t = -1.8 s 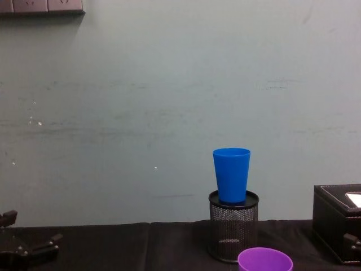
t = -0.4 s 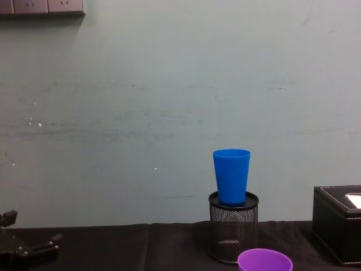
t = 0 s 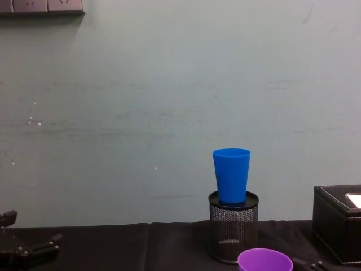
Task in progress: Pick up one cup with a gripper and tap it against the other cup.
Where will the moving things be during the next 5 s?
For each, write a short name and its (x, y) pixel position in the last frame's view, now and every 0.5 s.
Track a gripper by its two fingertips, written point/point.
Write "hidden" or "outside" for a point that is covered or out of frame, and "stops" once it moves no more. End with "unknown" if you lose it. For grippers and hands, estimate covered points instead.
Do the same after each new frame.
purple plastic cup: (265, 264) (265, 264) (265, 261) (268, 244) (270, 226) (272, 216) stops
right gripper: (248, 270)/(294, 263) (240, 270)/(284, 262) (236, 267)/(279, 255) (238, 241)/(280, 230) (241, 215)/(281, 205) (242, 199)/(282, 190) stops

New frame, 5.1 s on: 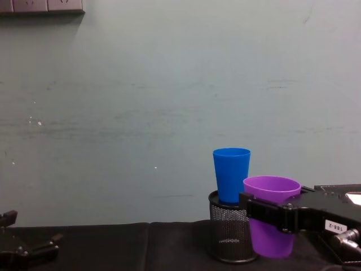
purple plastic cup: (272, 216) (272, 216) (272, 216) (272, 216) (272, 216) (272, 216) (270, 214) (263, 205) (250, 194) (243, 190) (241, 187)
right gripper: (242, 199)/(282, 190) (242, 199)/(282, 190) (242, 199)/(282, 190) (242, 199)/(282, 190) (242, 199)/(282, 190) (242, 199)/(282, 190) (241, 198)/(280, 189) (236, 190)/(271, 184) (226, 180)/(257, 176) (219, 177)/(248, 173) (217, 174)/(245, 170)

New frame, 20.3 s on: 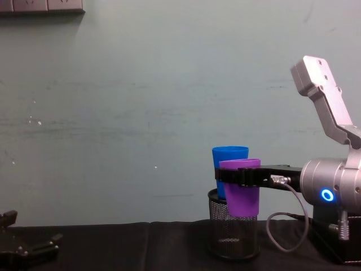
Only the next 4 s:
purple plastic cup: (241, 187) (241, 187) (241, 187) (244, 204) (249, 234) (255, 255) (261, 264) stops
right gripper: (217, 174)/(245, 170) (217, 174)/(245, 170) (217, 174)/(245, 170) (218, 193)/(250, 187) (221, 226)/(258, 216) (224, 246)/(268, 234) (239, 237)/(290, 225) (295, 198)/(344, 192) (311, 207)/(356, 200)

